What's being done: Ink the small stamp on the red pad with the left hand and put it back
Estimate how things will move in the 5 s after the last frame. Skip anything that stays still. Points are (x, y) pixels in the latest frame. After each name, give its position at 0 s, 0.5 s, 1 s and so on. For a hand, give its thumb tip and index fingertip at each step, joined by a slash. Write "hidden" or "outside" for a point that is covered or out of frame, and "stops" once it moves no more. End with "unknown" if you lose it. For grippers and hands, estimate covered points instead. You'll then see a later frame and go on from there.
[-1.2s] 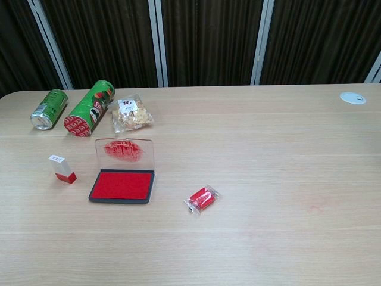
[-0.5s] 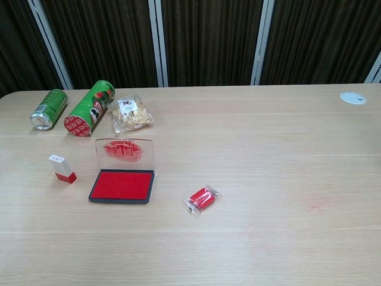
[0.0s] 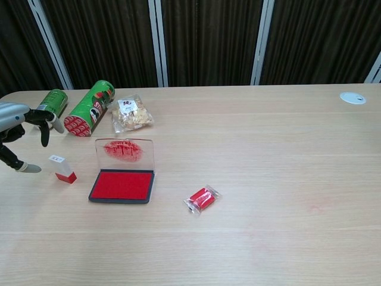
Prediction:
small white and red stamp: (63, 169) (63, 169) (63, 169) (64, 169) (63, 168) (73, 162) (101, 154) (117, 169) (120, 176) (120, 178) (105, 155)
left robot hand: (40, 169)/(63, 132) (51, 167)/(63, 146) (57, 165)/(64, 151) (61, 166)/(68, 156) (63, 165)/(68, 158) (72, 159)/(76, 152) (98, 150)/(103, 142) (117, 165)/(121, 157) (120, 173)/(124, 165) (121, 176)/(126, 168) (104, 151)/(108, 143)

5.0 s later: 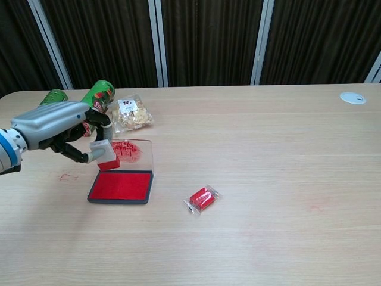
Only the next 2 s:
small white and red stamp: (105, 155) (78, 168) (70, 177) stops
left robot hand: (104, 151)/(108, 143) (77, 163)/(82, 156) (69, 175)/(75, 166) (63, 172)/(75, 156) (52, 160)/(67, 139)

